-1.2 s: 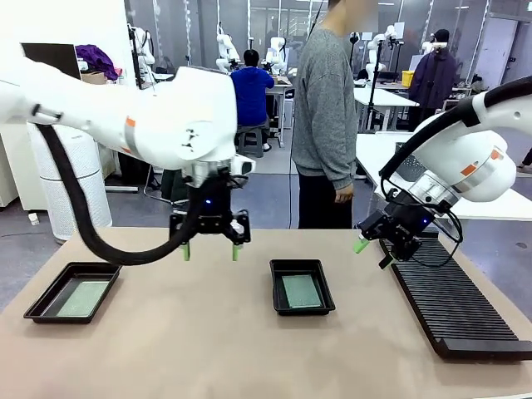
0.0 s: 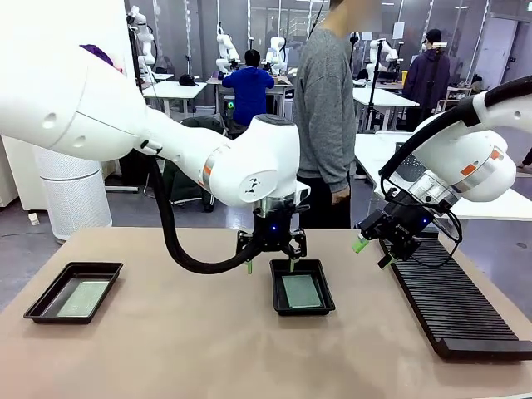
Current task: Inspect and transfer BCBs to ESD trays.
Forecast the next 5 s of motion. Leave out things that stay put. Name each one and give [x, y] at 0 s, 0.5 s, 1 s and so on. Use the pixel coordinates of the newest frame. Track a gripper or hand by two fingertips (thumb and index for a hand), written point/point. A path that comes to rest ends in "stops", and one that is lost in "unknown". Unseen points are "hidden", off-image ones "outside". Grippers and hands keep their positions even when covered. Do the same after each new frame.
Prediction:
black tray with green circuit board: [302, 288] [302, 288] [302, 288] [302, 288] [302, 288] [302, 288] [300, 288] [300, 288] [300, 288] [294, 287] [275, 287]
human hand: [349, 196]/[344, 200] [351, 198]/[346, 202] [351, 202]/[347, 207] [351, 208]/[347, 212] [352, 210]/[347, 214] stops
robot's left gripper: [292, 269]/[254, 270] [298, 274]/[262, 274] [298, 277]/[263, 278] [296, 281]/[261, 281] [288, 284]/[263, 283] [281, 284]/[269, 283] [275, 284]/[275, 284] [276, 284]/[275, 284] [277, 284]/[275, 284] [274, 283]/[273, 283] [253, 279]/[252, 279]

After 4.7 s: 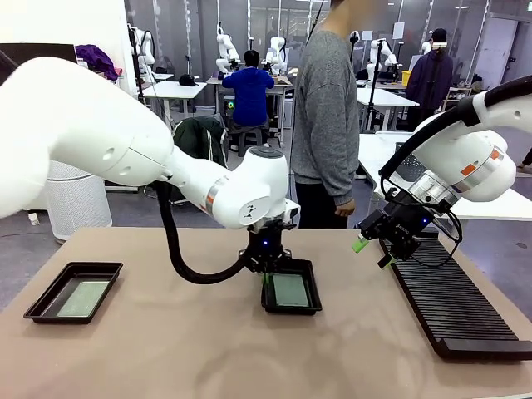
black tray with green circuit board: [290, 287] [265, 288] [236, 288] [204, 288] [179, 288] [160, 290] [150, 291] stops
robot's left gripper: [268, 281]/[267, 281] [243, 279]/[242, 279] [211, 282]/[210, 282] [181, 281]/[180, 281] [155, 280]/[153, 280] [136, 283]/[135, 283] [127, 285]/[125, 285] [125, 287]/[123, 287] [129, 287]/[118, 287] [140, 282]/[109, 281] [143, 263]/[104, 262]

